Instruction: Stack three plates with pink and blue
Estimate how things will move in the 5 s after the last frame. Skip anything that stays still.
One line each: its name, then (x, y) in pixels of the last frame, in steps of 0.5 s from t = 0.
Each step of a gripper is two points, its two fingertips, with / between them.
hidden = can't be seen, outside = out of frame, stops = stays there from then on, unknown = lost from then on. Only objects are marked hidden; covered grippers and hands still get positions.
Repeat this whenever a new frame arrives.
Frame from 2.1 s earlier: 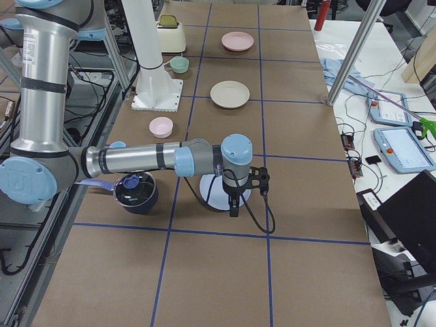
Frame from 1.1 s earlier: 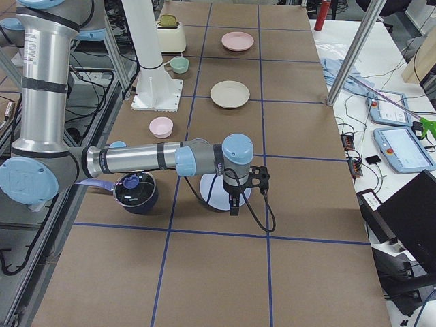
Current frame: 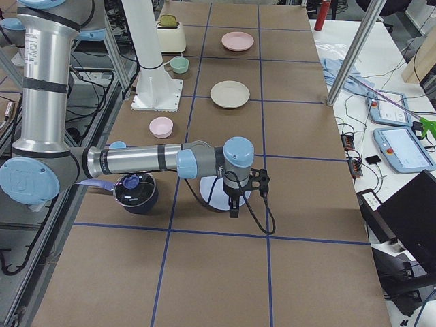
pink plate: (238, 41) (238, 41) (238, 41) (238, 41) (238, 41) (238, 41) (238, 42) (239, 43) (240, 44) (240, 56) (240, 70)
robot's left gripper: outside outside outside (246, 7)/(242, 12) (244, 21)/(240, 26) (245, 29)/(242, 33) (242, 34)/(240, 37) (241, 37)/(241, 38) (241, 38)/(241, 38) (246, 39)/(246, 39) (242, 58)/(243, 58)
robot's right gripper: (233, 192)/(233, 214) (234, 193)/(234, 216) (239, 190)/(240, 212) (242, 185)/(244, 206) (243, 180)/(246, 201) (243, 176)/(246, 198) (242, 174)/(245, 196) (242, 175)/(245, 196) (242, 175)/(245, 196) stops

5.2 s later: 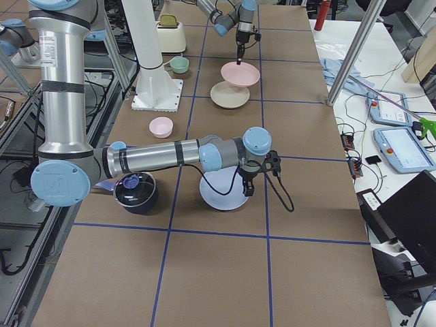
pink plate: (240, 74) (233, 83) (231, 88) (230, 93) stops
blue plate: (225, 189) (225, 189) (225, 189) (225, 189) (225, 189) (225, 189) (225, 188) (225, 187) (231, 161) (239, 125) (243, 96)
robot's left gripper: (240, 65)/(240, 65) (232, 75)/(232, 75) (229, 78)/(229, 79) (231, 71)/(233, 73) (236, 55)/(237, 57) (239, 51)/(239, 53) (239, 50)/(240, 52) (239, 50)/(240, 52) (239, 50)/(240, 52) (239, 48)/(239, 50) (240, 45)/(239, 48)
robot's right gripper: (242, 171)/(246, 192) (242, 171)/(245, 192) (242, 171)/(245, 192) (241, 171)/(244, 192) (242, 181)/(244, 202) (239, 186)/(242, 206) (236, 193)/(238, 213) (234, 198)/(236, 213) (235, 203)/(235, 205) (247, 156)/(247, 156) (238, 107)/(237, 108)

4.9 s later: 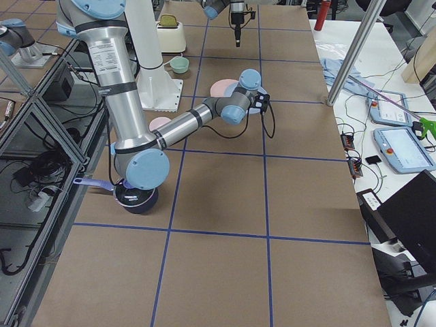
blue plate: (245, 97) (235, 90) (231, 88) (231, 90) stops
robot's left gripper: (239, 46)/(239, 48) (241, 44)/(240, 47) (241, 44)/(240, 47) (241, 44)/(240, 47) (241, 43)/(240, 46) (245, 32)/(242, 36) (253, 15)/(248, 20) outside/(253, 6) outside/(255, 2) stops
robot's right gripper: (242, 115)/(241, 116) (228, 97)/(227, 98) (225, 99)/(224, 99) (225, 98)/(224, 101) (235, 102)/(230, 113) (244, 134)/(241, 149) (249, 170)/(249, 189) (252, 184)/(253, 205) stops

